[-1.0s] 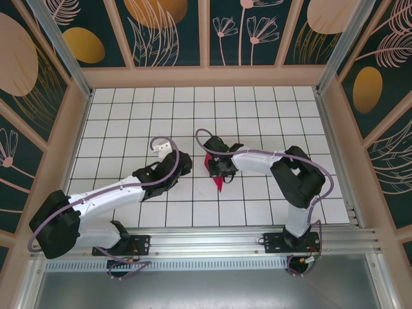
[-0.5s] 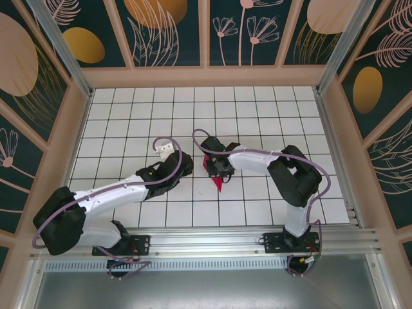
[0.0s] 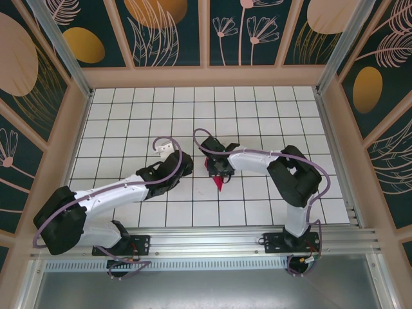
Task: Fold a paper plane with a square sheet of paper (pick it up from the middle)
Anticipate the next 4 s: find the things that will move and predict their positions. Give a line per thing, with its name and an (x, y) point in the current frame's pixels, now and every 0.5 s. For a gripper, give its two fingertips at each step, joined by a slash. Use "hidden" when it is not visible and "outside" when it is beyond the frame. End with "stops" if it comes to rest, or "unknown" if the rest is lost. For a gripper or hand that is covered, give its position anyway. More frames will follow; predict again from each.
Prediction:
robot's left gripper: (178, 163)/(187, 159) (178, 163)/(187, 159) (178, 163)/(187, 159) (177, 163)/(187, 158) (169, 156)/(181, 151) (144, 155)/(166, 145) (101, 162)/(123, 150) (99, 160)/(122, 152) (102, 149)/(125, 142)
robot's right gripper: (216, 171)/(220, 171) (215, 171)/(221, 171) (214, 161)/(223, 161) (228, 143)/(240, 144) (250, 140)/(266, 143) (283, 145)/(304, 153) (279, 141)/(298, 145) (278, 139)/(300, 142) (278, 139)/(300, 142)

